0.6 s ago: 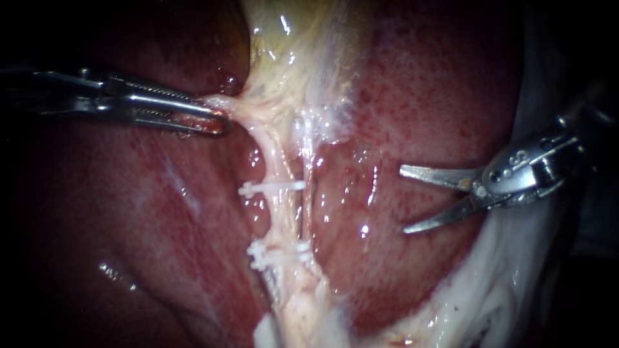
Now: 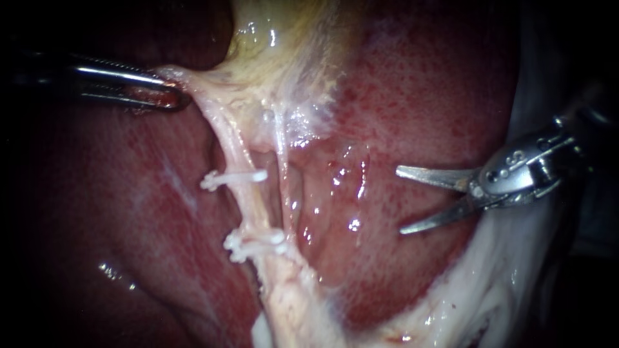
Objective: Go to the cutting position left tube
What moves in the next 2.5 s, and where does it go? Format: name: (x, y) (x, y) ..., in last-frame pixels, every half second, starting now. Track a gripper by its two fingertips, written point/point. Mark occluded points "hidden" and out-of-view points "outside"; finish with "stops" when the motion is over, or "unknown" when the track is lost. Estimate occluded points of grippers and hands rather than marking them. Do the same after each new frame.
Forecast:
right gripper: (397, 171)/(400, 231) (337, 179)/(338, 233) (278, 188)/(275, 235) (246, 192)/(246, 236) (221, 195)/(225, 238) (196, 198)/(204, 240)

